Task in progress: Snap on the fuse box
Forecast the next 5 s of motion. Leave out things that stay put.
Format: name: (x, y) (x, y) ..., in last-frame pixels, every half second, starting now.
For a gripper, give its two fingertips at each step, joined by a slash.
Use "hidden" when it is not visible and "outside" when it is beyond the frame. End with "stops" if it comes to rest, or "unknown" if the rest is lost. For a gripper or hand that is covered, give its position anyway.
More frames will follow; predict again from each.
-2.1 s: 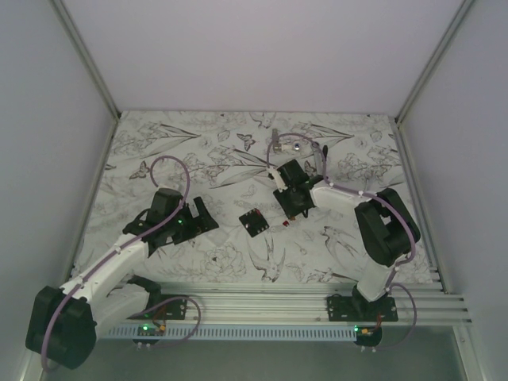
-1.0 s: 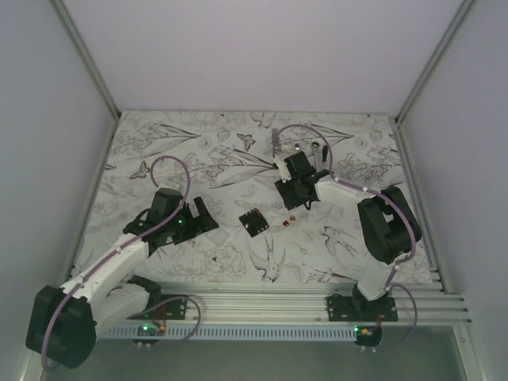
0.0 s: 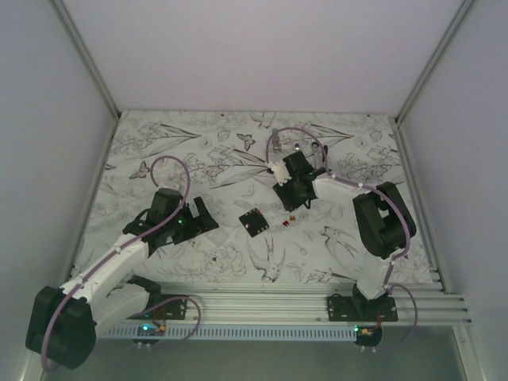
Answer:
left gripper: (218, 226)/(201, 233) (219, 226)/(201, 234) (220, 227)/(202, 234) (235, 213)/(219, 221) (251, 203)/(243, 207) (258, 204)/(256, 206) (252, 202)/(250, 204) (244, 198)/(243, 201) (246, 195)/(244, 198) (244, 194)/(243, 197) (244, 198)/(241, 201)
right gripper: (285, 208)/(289, 211) (286, 210)/(289, 212) (286, 210)/(288, 212) (273, 208)/(275, 211) (257, 204)/(259, 207) (253, 207)/(255, 210) (251, 204)/(253, 207) (250, 199)/(251, 202) (243, 201)/(244, 205) stops

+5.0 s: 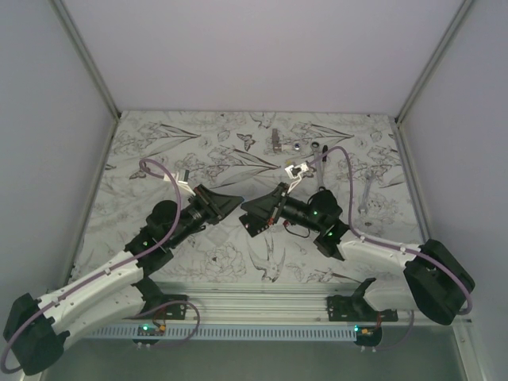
blue blade fuse: (243, 201) (241, 203) (240, 203) (239, 202) (240, 201) (246, 204) (256, 208) hidden hidden hidden hidden
left gripper: (244, 198)/(241, 201) (242, 199)/(241, 202) (241, 199)/(239, 202) (240, 198)/(239, 201) (237, 200)/(235, 203) (228, 209)/(225, 216) (220, 219)/(210, 232) (215, 220)/(202, 232) (210, 220)/(195, 233) stops
right gripper: (241, 204)/(241, 208) (240, 206)/(240, 210) (238, 206)/(239, 209) (237, 204)/(238, 207) (239, 203)/(239, 206) (246, 206)/(247, 208) (256, 212)/(258, 214) (252, 221)/(255, 222) stops

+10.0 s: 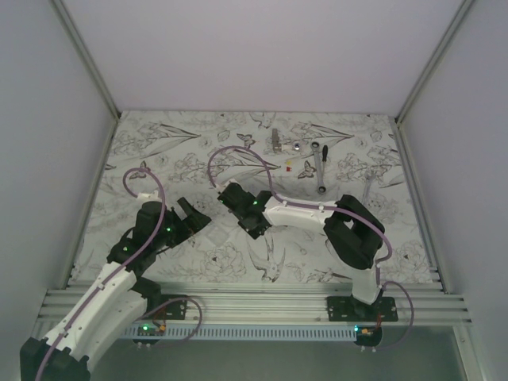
right gripper: (251, 225)/(254, 226) (251, 222)/(254, 224) (251, 220)/(254, 222) (251, 220)/(254, 222) (251, 221)/(254, 222) (251, 221)/(254, 222) (247, 214)/(250, 215) (250, 215)/(253, 217) stops

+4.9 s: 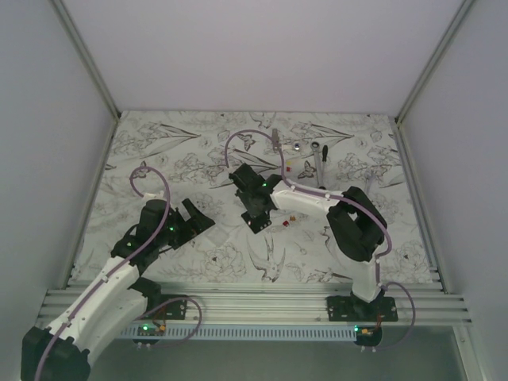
black fuse box: (256, 219) (258, 220) (258, 220) (256, 216) (256, 216) (256, 216) (257, 216) (257, 215) (257, 210) stops
blue blade fuse: hidden hidden (257, 210) (253, 209) (252, 209) (252, 209) (254, 208) (257, 207) (257, 202) (257, 199) hidden
right gripper: (253, 214)/(256, 216) (256, 215)/(259, 217) (259, 210)/(263, 212) (256, 209)/(261, 211) (255, 208)/(260, 210) (254, 206)/(258, 208) (254, 206)/(258, 207) (256, 206)/(259, 207) (256, 201)/(259, 202) (257, 199)/(260, 200) (259, 202)/(262, 203)

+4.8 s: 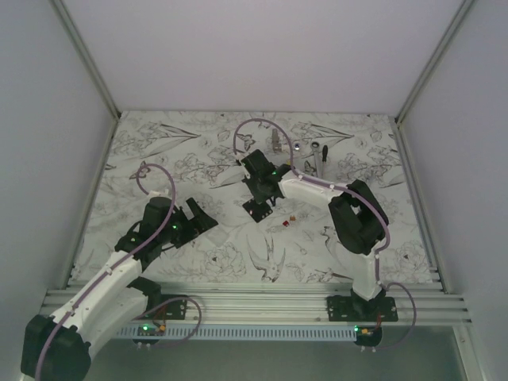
left gripper: (218, 223)/(200, 233) (218, 223)/(201, 233) (219, 223)/(201, 234) (221, 224)/(202, 235) (223, 225)/(203, 236) (226, 224)/(205, 235) (228, 224)/(207, 234) (229, 225)/(208, 234) (229, 225)/(208, 234) (231, 225)/(209, 234) (236, 218)/(216, 228)
right gripper: (259, 202)/(262, 202) (260, 203)/(264, 204) (268, 208)/(273, 209) (281, 215)/(287, 215) (288, 220)/(295, 219) (289, 221)/(296, 220) (289, 221)/(296, 221) (291, 221)/(296, 221) (291, 221)/(294, 221) stops

